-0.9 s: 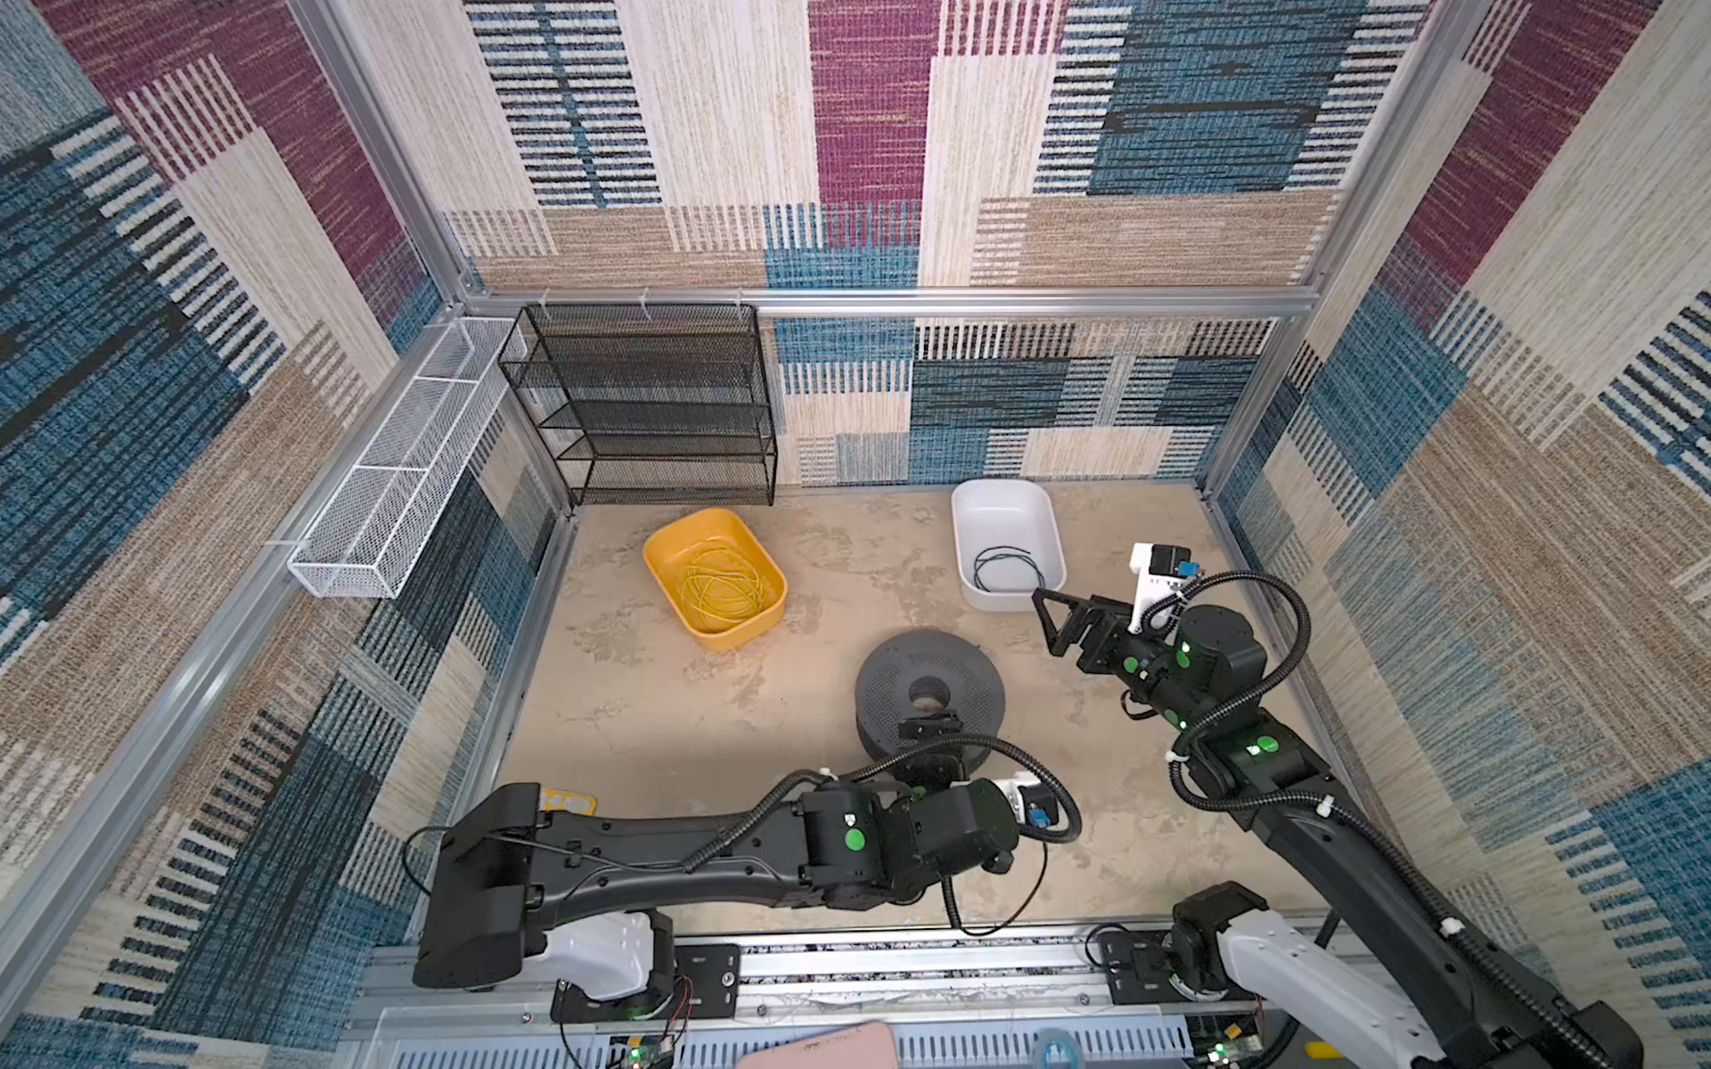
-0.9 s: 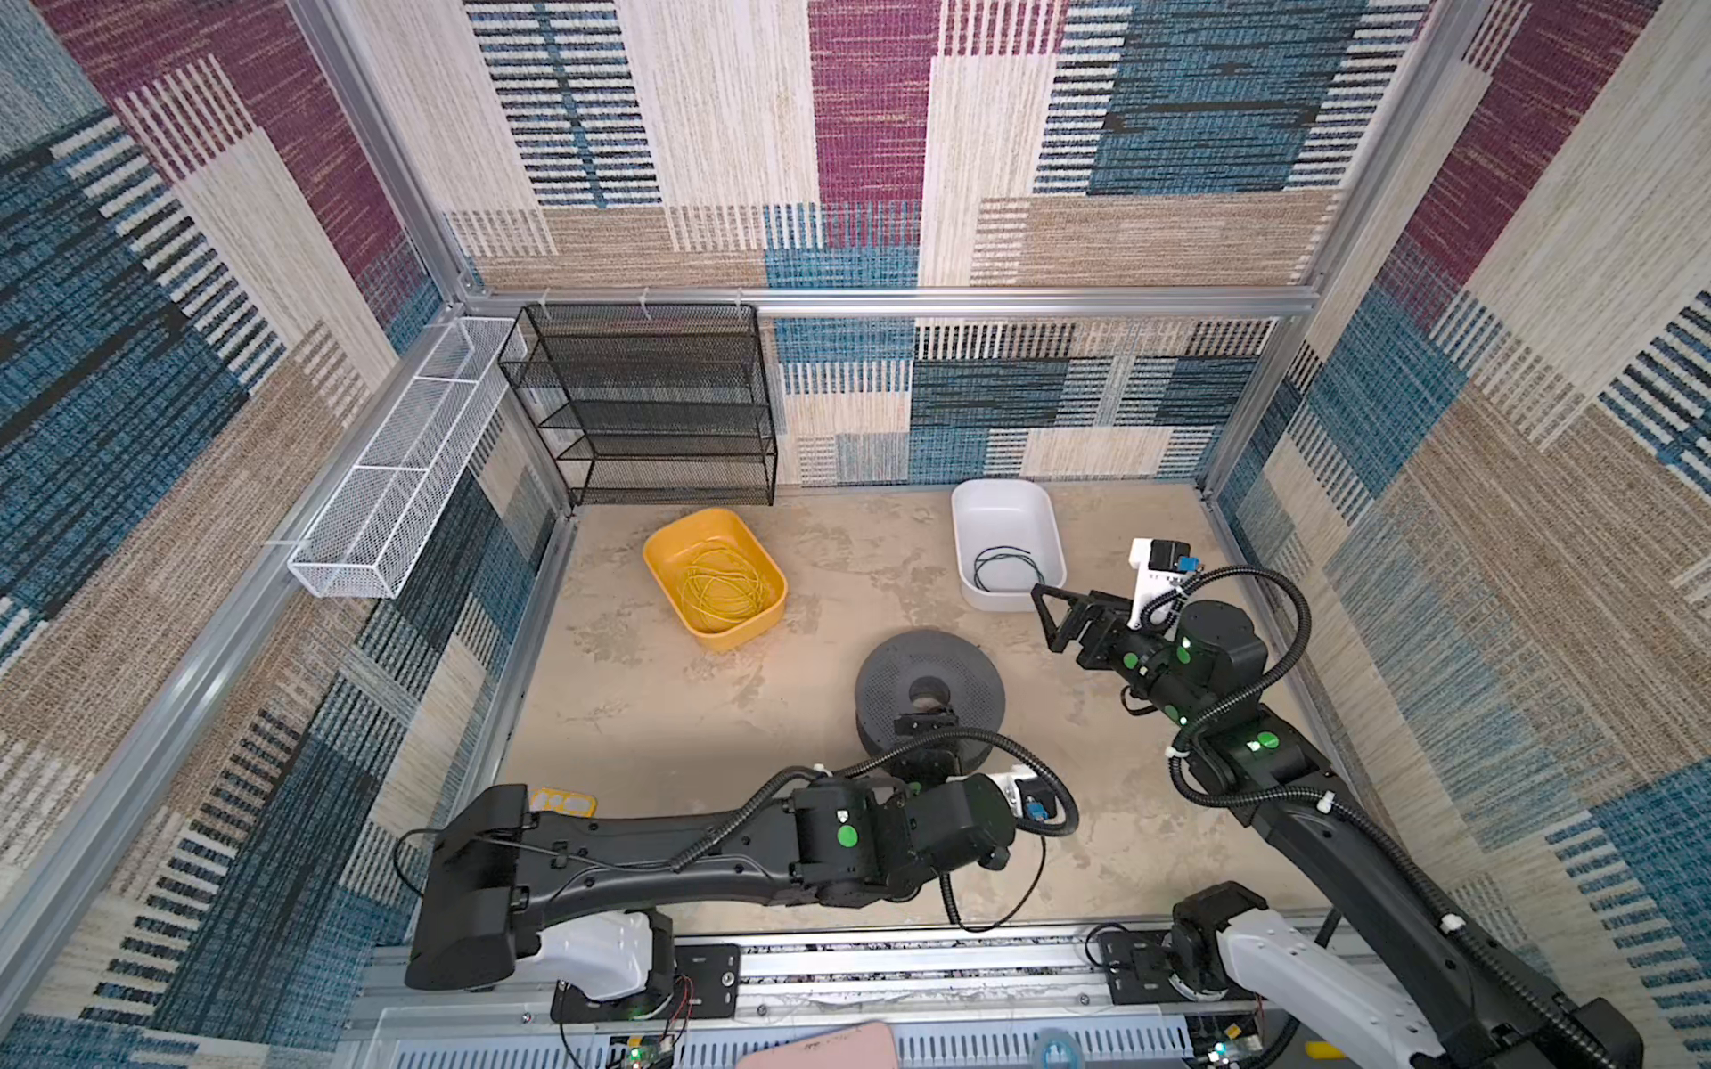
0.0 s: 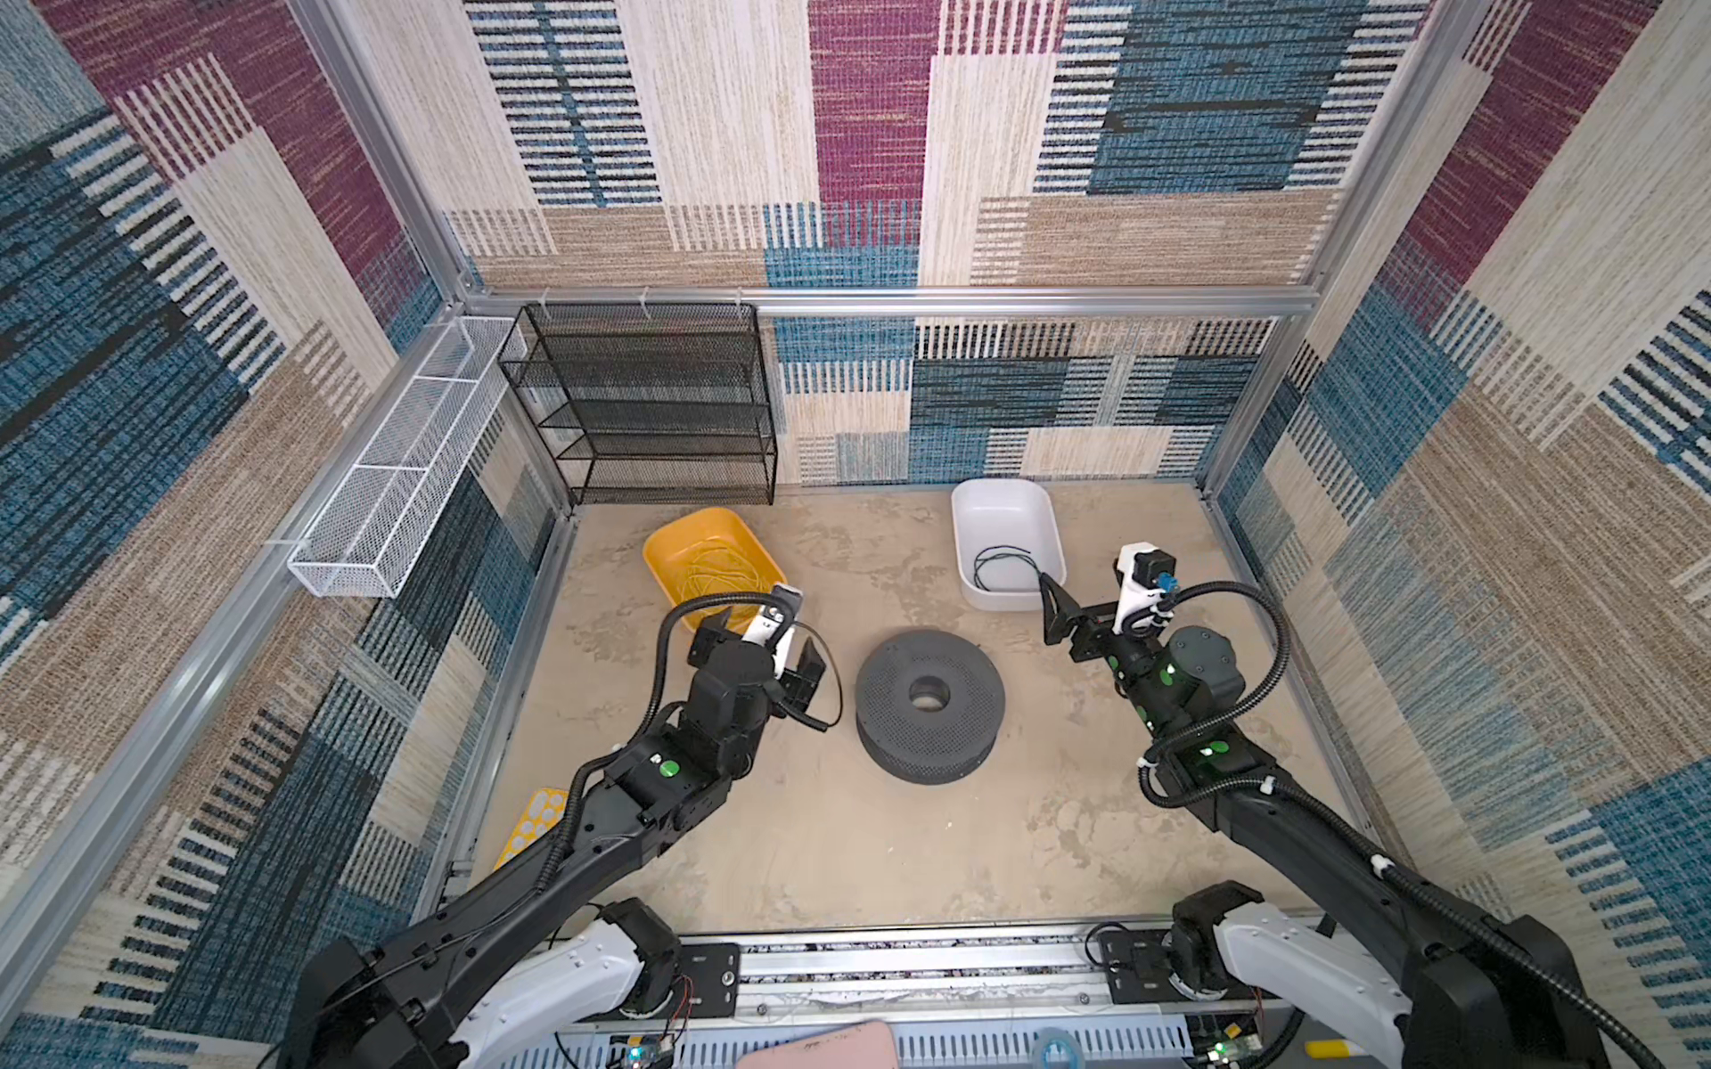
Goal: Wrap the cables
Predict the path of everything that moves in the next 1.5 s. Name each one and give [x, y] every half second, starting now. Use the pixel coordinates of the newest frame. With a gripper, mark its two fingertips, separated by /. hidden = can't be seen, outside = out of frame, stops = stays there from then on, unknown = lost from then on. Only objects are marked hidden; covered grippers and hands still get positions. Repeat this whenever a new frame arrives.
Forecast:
robot's left gripper: [734, 612]/[806, 642] [637, 662]/[708, 661] [640, 633]/[706, 631] [648, 639]/[713, 638]
robot's right gripper: [1044, 576]/[1113, 564] [1083, 632]/[1154, 624] [1112, 615]/[1182, 619] [1111, 618]/[1180, 623]

